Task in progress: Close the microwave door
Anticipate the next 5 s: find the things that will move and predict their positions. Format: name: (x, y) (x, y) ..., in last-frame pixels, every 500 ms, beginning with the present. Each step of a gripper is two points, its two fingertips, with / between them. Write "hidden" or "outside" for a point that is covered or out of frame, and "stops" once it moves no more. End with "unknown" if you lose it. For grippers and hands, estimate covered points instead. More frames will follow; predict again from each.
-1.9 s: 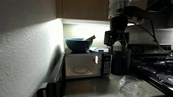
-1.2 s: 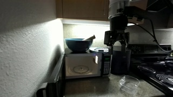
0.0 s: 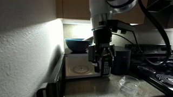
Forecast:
microwave door: (58, 81) (58, 81) (58, 81) (58, 81) (58, 81) (59, 81) (59, 81) (62, 81) (69, 81) (73, 80) (73, 80)
gripper: (111, 67)/(98, 72) (88, 73)/(72, 74) (79, 74)/(62, 74) (70, 78)/(51, 77) (70, 77)/(52, 78) (74, 75)/(56, 75) (70, 76)/(52, 74) (72, 78)/(55, 77) (80, 68)/(66, 68) (81, 60)/(68, 59) (78, 56)/(64, 56)

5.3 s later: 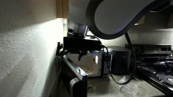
microwave door: (73, 81) (73, 81) (73, 81) (73, 81) (73, 81) (74, 80) (77, 79) (80, 77) stops
gripper: (78, 60)/(63, 60) (89, 78)/(67, 82) (89, 81)/(66, 88) outside (72, 90)/outside (73, 78)/(54, 81) (75, 64)/(60, 63) (77, 62)/(63, 60) (78, 76)/(61, 75) (79, 78)/(63, 76) (79, 68)/(65, 64)

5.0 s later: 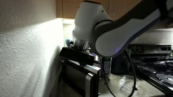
microwave door: (79, 78) (83, 74) (84, 71) stops
gripper: (79, 68)/(65, 64) (82, 59)/(71, 54) (81, 64)/(69, 59) (85, 60)/(75, 54) (90, 58)/(81, 52) (91, 63)/(82, 57) (98, 65)/(89, 59) (99, 66)/(91, 60) (102, 75)/(91, 71) (102, 75)/(91, 72) (105, 74)/(92, 74)

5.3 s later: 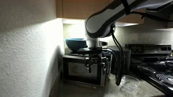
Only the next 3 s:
microwave door: (84, 71) (84, 71) (84, 68) (83, 67) stops
gripper: (104, 74)/(91, 73) (99, 73)/(89, 71) (92, 69)/(84, 63) (91, 67)/(85, 60) (90, 67)/(85, 59) stops

